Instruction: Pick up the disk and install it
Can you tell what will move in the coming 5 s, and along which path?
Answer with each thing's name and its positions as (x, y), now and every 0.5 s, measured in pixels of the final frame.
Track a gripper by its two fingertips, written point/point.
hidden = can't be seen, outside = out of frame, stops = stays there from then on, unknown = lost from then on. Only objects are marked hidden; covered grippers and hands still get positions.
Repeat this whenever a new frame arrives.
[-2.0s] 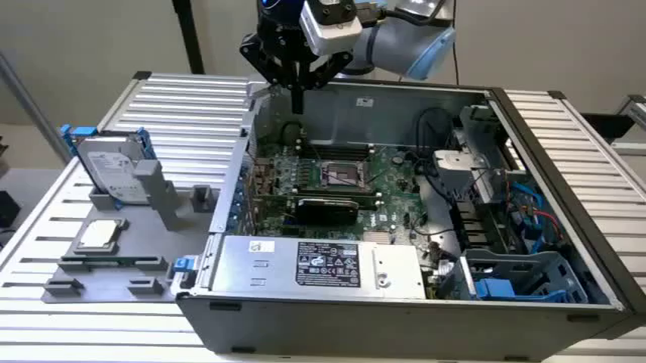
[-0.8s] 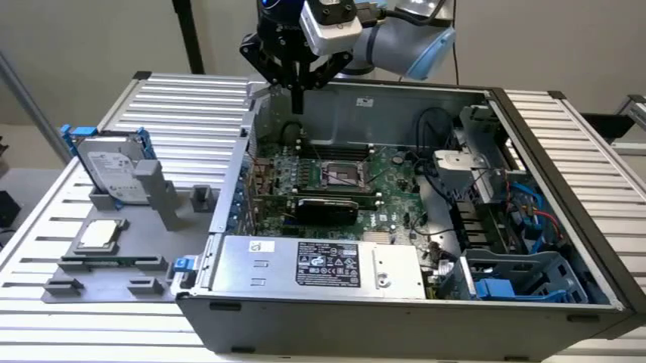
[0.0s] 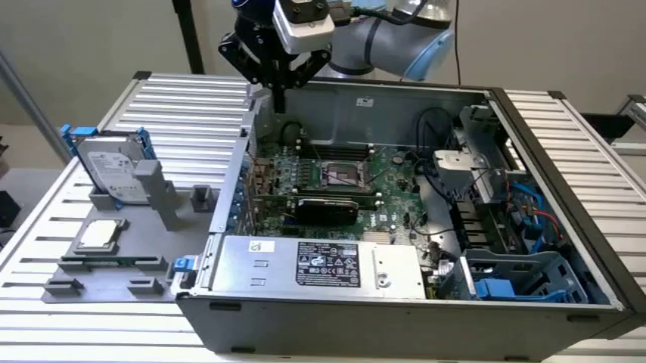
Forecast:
gripper: (305, 115)/(305, 115) (287, 114)/(287, 114) (269, 113)/(269, 113) (250, 113)/(250, 113) (232, 112)/(232, 112) (213, 112)/(213, 112) (194, 111)/(194, 111) (176, 111)/(176, 111) (157, 111)/(157, 111) (138, 111)/(138, 111) (119, 111)/(119, 111)

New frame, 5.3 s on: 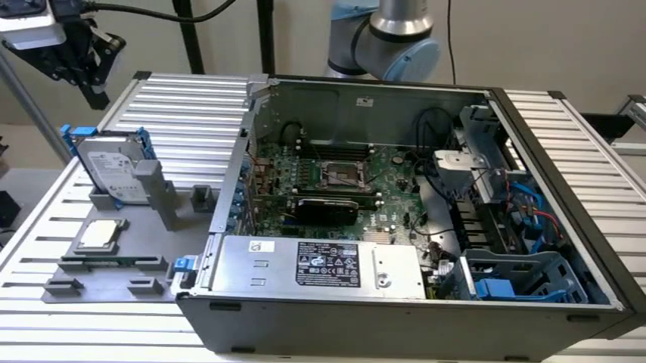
gripper: (108, 111)/(108, 111) (92, 110)/(92, 110) (76, 110)/(76, 110) (72, 111)/(72, 111) (73, 113)/(73, 113) (73, 113)/(73, 113) (73, 113)/(73, 113) (76, 113)/(76, 113) (81, 114)/(81, 114) stops

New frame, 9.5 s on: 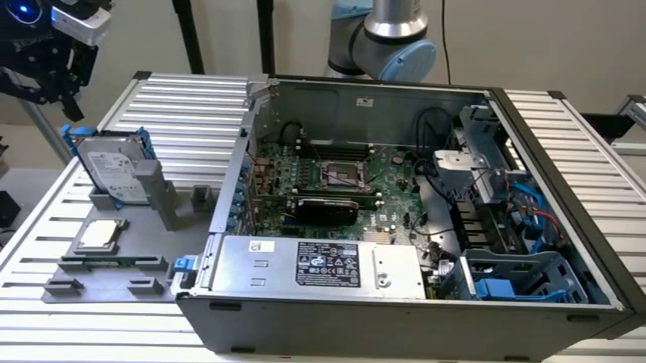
gripper: (77, 122)/(77, 122) (77, 122)/(77, 122) (77, 123)/(77, 123) (77, 123)/(77, 123) (77, 124)/(77, 124) (77, 124)/(77, 124) (78, 125)/(78, 125) (79, 126)/(79, 126) (82, 113)/(73, 132) (85, 97)/(64, 141) (86, 98)/(65, 142)

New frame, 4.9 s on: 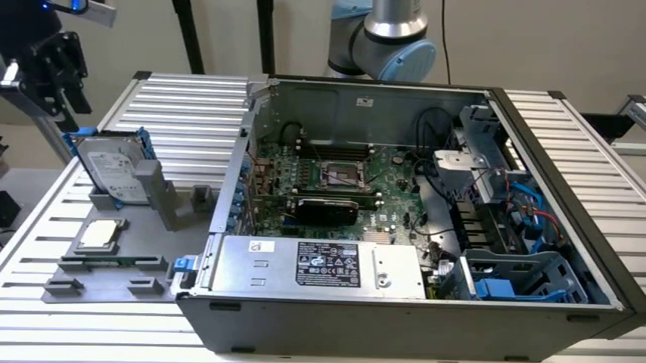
gripper: (86, 98)/(65, 142) (88, 100)/(66, 144) (91, 105)/(68, 148) (94, 110)/(71, 153) (96, 115)/(74, 159) (99, 120)/(77, 164) (101, 125)/(80, 168) (102, 129)/(81, 173) stops

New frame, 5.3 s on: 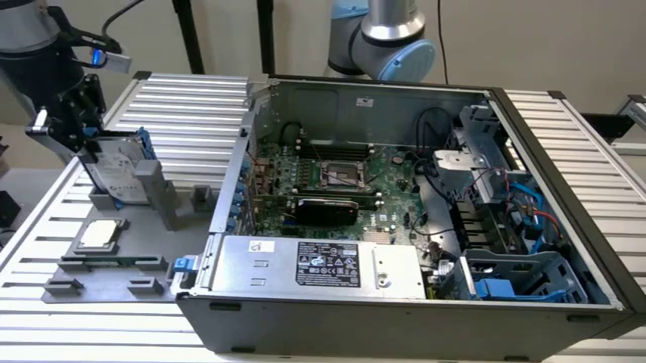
gripper: (103, 131)/(83, 175) (97, 159)/(97, 159) (96, 160)/(96, 160) (96, 161)/(96, 161) (95, 163)/(95, 163) (95, 163)/(95, 163) (95, 163)/(95, 163) (95, 163)/(95, 163) (95, 163)/(95, 163) (93, 159)/(93, 159) (87, 149)/(87, 149)

